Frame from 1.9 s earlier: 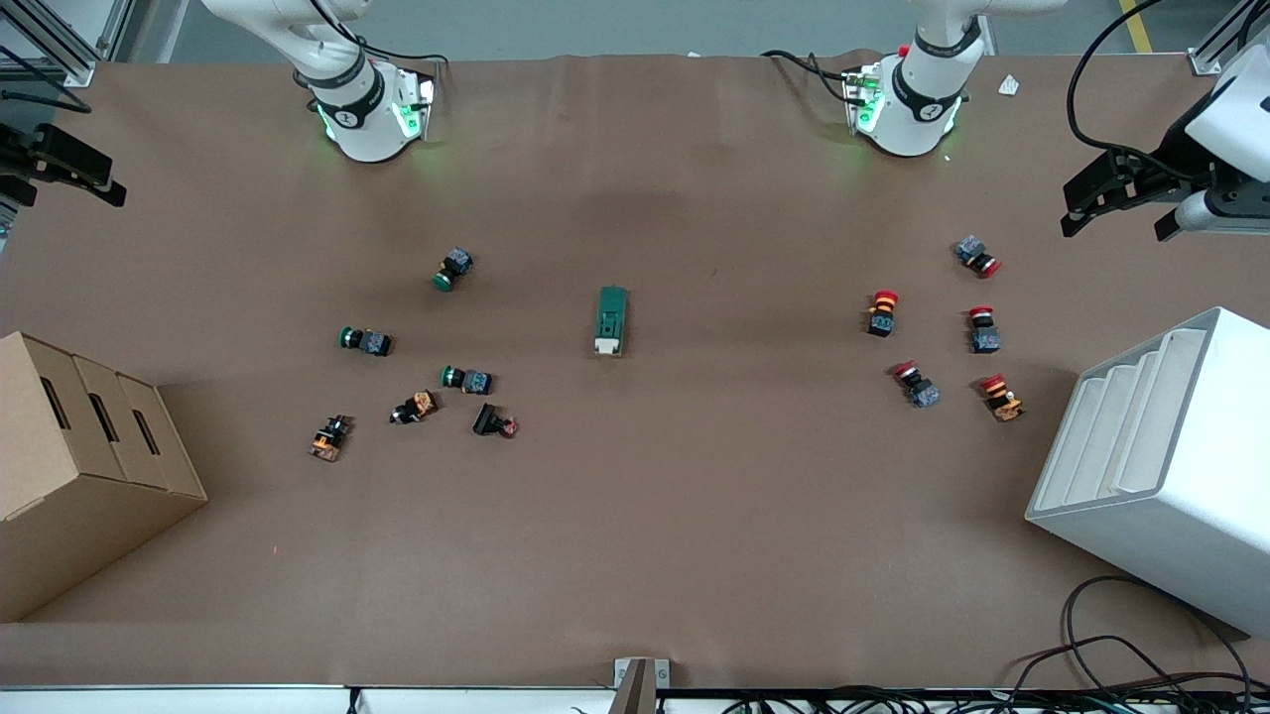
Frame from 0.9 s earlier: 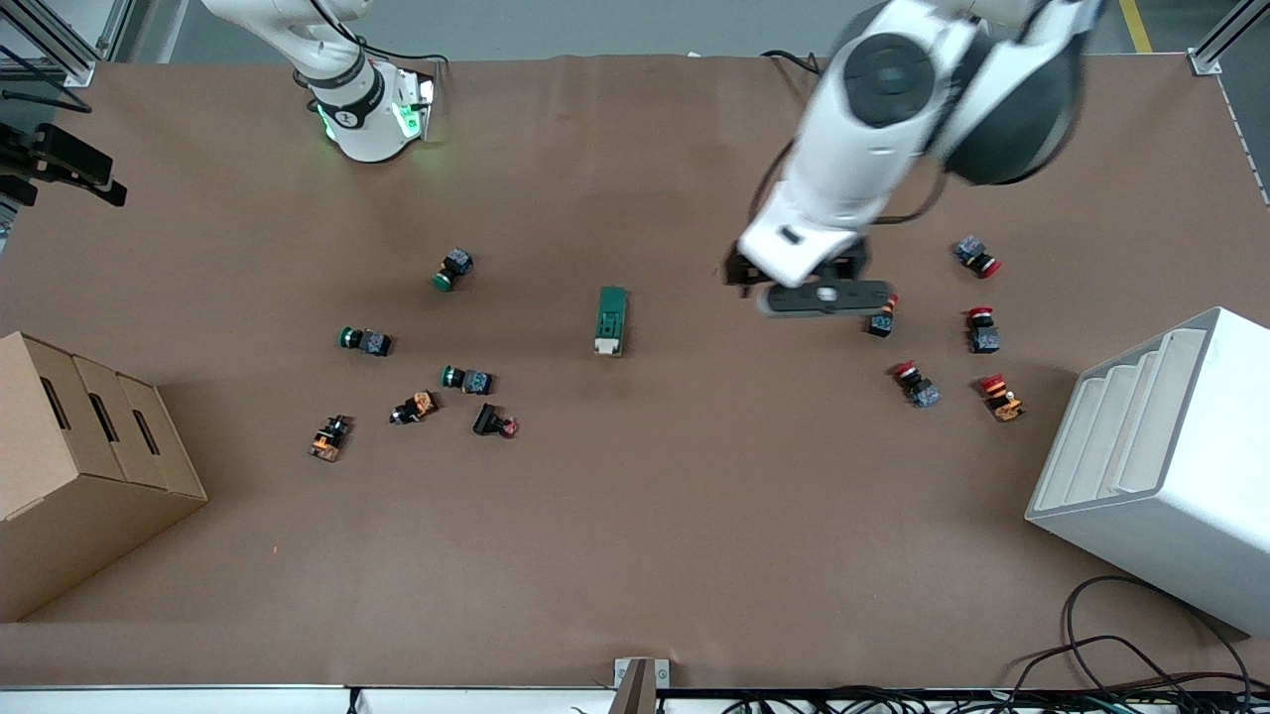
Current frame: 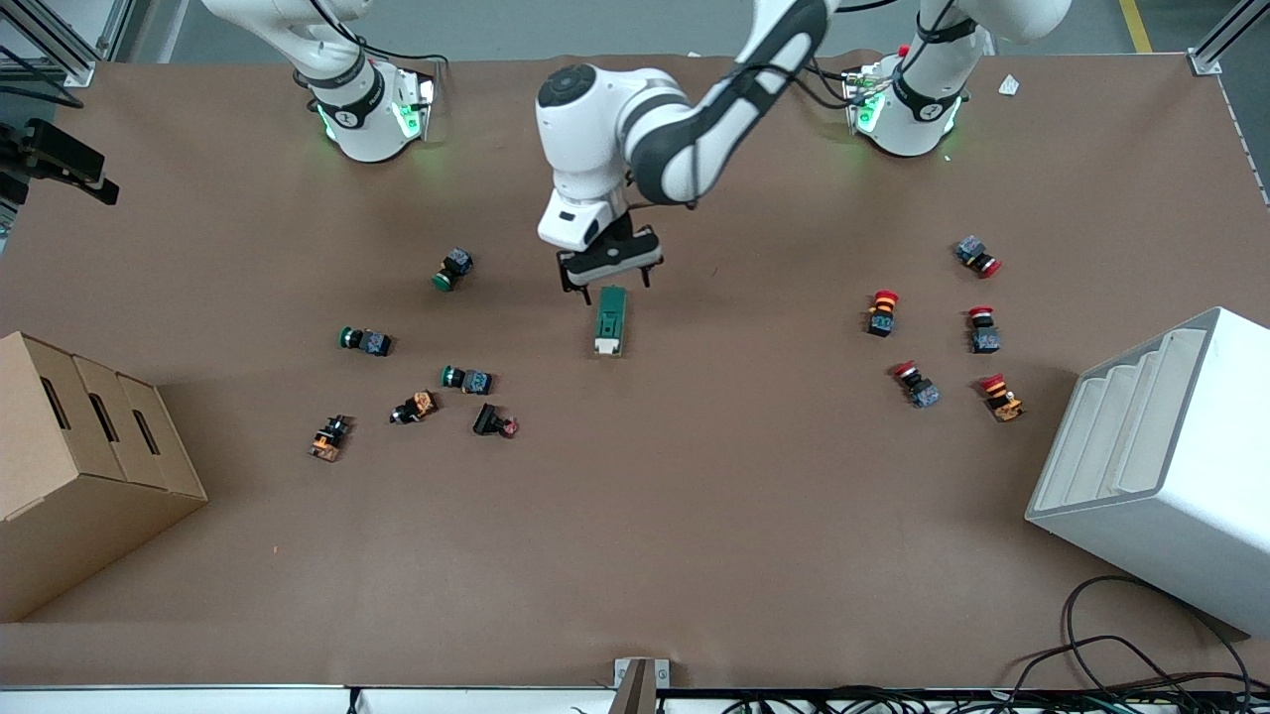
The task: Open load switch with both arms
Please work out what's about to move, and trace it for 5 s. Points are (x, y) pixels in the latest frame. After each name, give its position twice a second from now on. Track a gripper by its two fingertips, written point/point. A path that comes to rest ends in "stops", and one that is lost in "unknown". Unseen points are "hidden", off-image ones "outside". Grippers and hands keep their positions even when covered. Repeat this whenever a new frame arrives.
robot's right gripper: (28, 197)/(114, 197) (49, 236)/(130, 237) (124, 258)/(193, 281) (336, 277)/(383, 325) (484, 305)/(509, 360) (555, 320)/(567, 373) (581, 319)/(588, 370) (598, 311)/(603, 360) (598, 286)/(606, 338) (594, 267)/(603, 319) (599, 253)/(610, 303)

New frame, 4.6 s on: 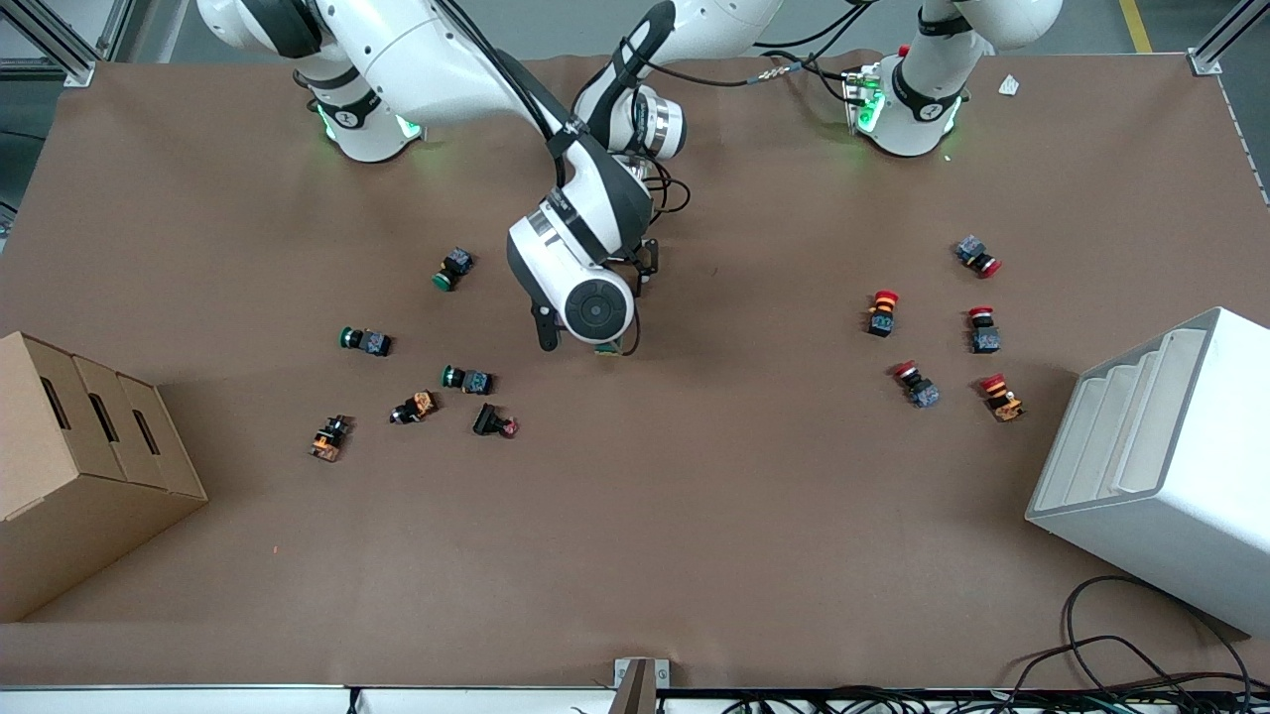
robot's left gripper: (590, 291)/(637, 296) (590, 291)/(637, 296) (590, 291)/(637, 296) (590, 291)/(637, 296) (590, 291)/(636, 297) (588, 284)/(637, 281) (586, 295)/(643, 285) (642, 369)/(707, 350) (767, 421)/(835, 395) (982, 415)/(1068, 391) (1103, 313)/(1189, 294)
robot's right gripper: (596, 264)/(605, 315) (600, 251)/(610, 301) (599, 244)/(610, 293) (582, 261)/(598, 310) (446, 326)/(491, 367) (244, 357)/(312, 370) (100, 352)/(174, 356) (87, 327)/(164, 329) (72, 313)/(152, 315) (54, 306)/(137, 309) (30, 300)/(114, 305)

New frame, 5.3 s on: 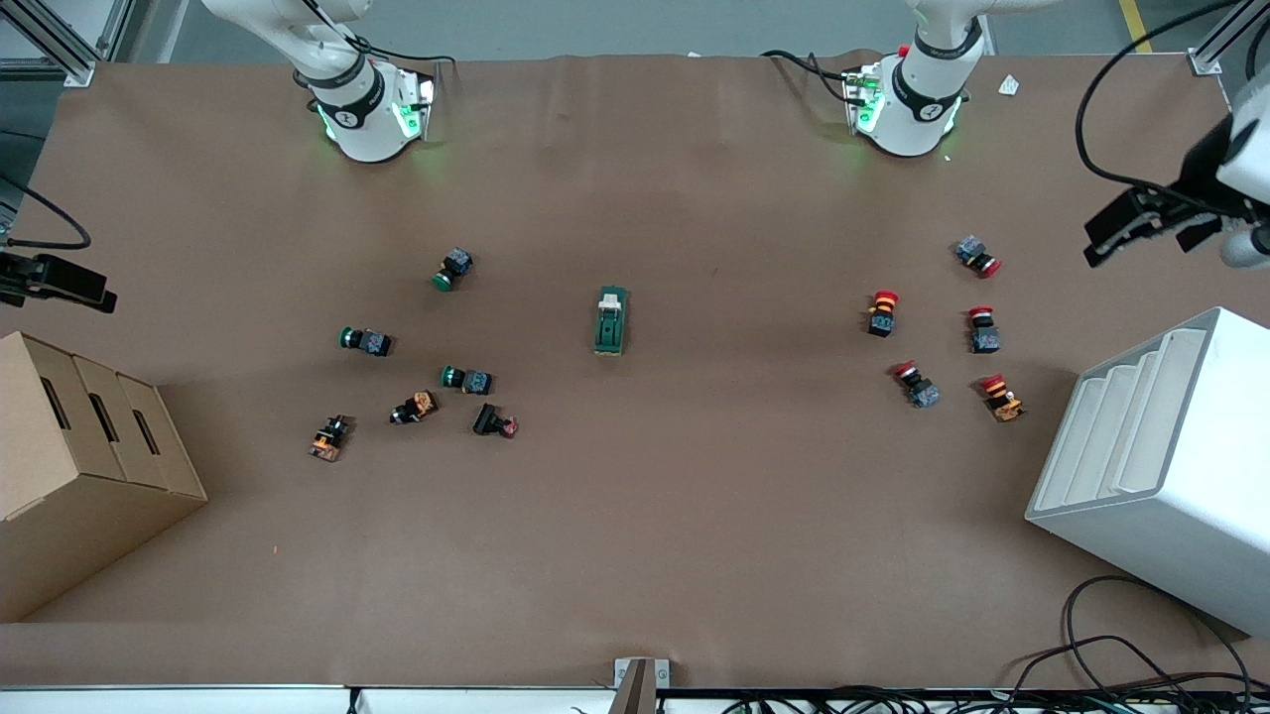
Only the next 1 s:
robot's left gripper: (1093, 259)/(1179, 245) (1062, 225)/(1148, 227) (1064, 224)/(1151, 228)
robot's right gripper: (26, 299)/(111, 304) (49, 281)/(131, 284) (39, 267)/(122, 272)

